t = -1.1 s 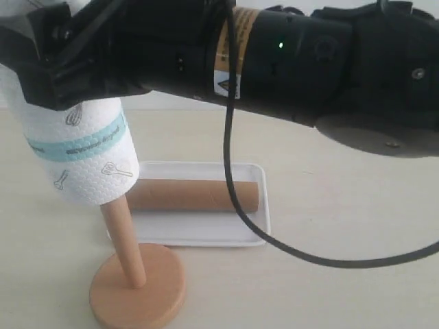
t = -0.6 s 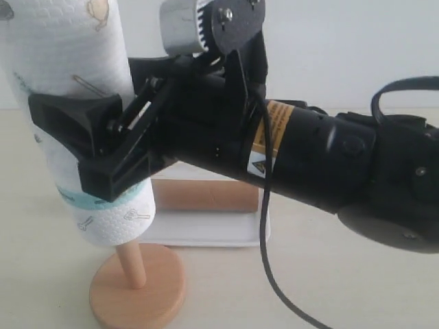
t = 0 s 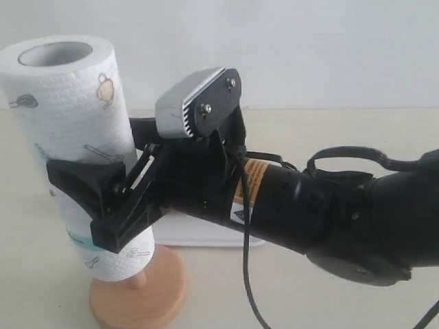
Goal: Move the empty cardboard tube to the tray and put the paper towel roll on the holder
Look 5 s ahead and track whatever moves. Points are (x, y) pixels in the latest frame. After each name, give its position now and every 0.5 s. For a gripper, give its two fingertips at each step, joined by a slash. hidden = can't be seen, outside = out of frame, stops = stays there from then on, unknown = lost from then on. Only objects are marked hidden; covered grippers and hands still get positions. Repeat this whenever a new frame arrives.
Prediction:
white printed paper towel roll: (83, 151) (91, 179) (98, 199) (100, 204) (98, 211) (95, 217) stops
robot's right gripper: (50, 166)/(109, 127) (65, 193)/(119, 155) (70, 209)/(120, 171) (73, 213)/(123, 176) (66, 233)/(132, 185) (101, 221)/(170, 155) (247, 142)/(326, 93) (337, 99)/(340, 98) (341, 101)/(343, 101) (394, 76)/(397, 76) outside

